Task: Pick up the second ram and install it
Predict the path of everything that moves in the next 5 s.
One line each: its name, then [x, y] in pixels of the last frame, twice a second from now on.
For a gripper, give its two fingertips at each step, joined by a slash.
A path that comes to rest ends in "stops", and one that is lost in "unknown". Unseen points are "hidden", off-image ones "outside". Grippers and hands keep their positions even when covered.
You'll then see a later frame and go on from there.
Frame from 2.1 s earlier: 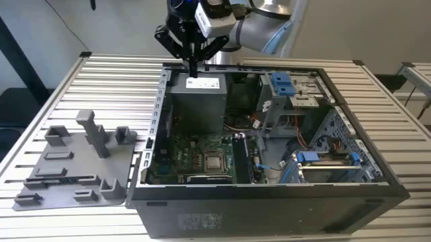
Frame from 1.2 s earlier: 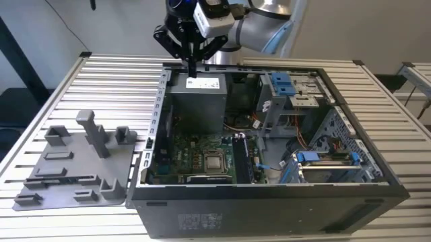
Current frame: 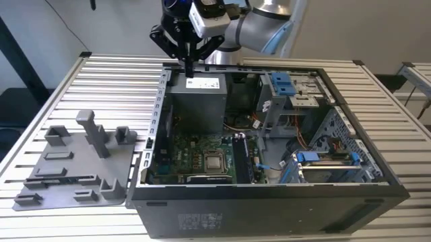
gripper: [190, 75]/[189, 75] [188, 75]/[187, 75] [183, 75]/[183, 75] [179, 75]/[179, 75] [173, 75]/[173, 75] [168, 75]/[168, 75] [163, 75]/[163, 75] [157, 75]/[156, 75] [151, 75]/[151, 75] [147, 75]/[146, 75] [140, 76]/[140, 76]

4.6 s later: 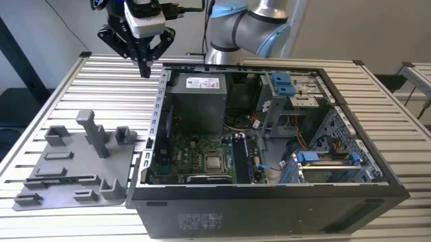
gripper: [145, 75]/[145, 75] [139, 76]/[139, 76] [134, 76]/[133, 76] [128, 76]/[128, 76] [120, 76]/[120, 76] [113, 77]/[113, 77] [108, 77]/[107, 77] [100, 77]/[100, 77] [92, 77]/[92, 77] [86, 77]/[85, 77] [80, 77]/[80, 77]

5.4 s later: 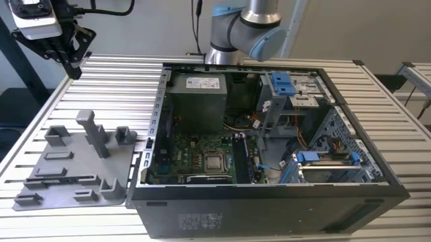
gripper: [76, 78]/[75, 78] [68, 78]/[68, 78] [58, 78]/[57, 78] [47, 78]/[47, 78] [35, 78]/[35, 78] [24, 79]/[24, 79] [21, 79]/[20, 79] [22, 79]/[22, 79] [22, 83]/[21, 83] [20, 88]/[19, 88] [18, 94]/[18, 94]

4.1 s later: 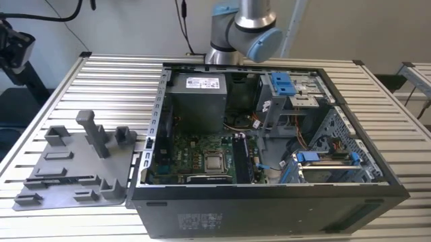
gripper: [21, 84]/[21, 84] [19, 89]/[19, 89] [18, 95]/[18, 95] [18, 100]/[18, 100] [19, 101]/[18, 101] [13, 109]/[13, 109] [10, 117]/[10, 117] [13, 121]/[12, 121] [15, 124]/[14, 124] stops

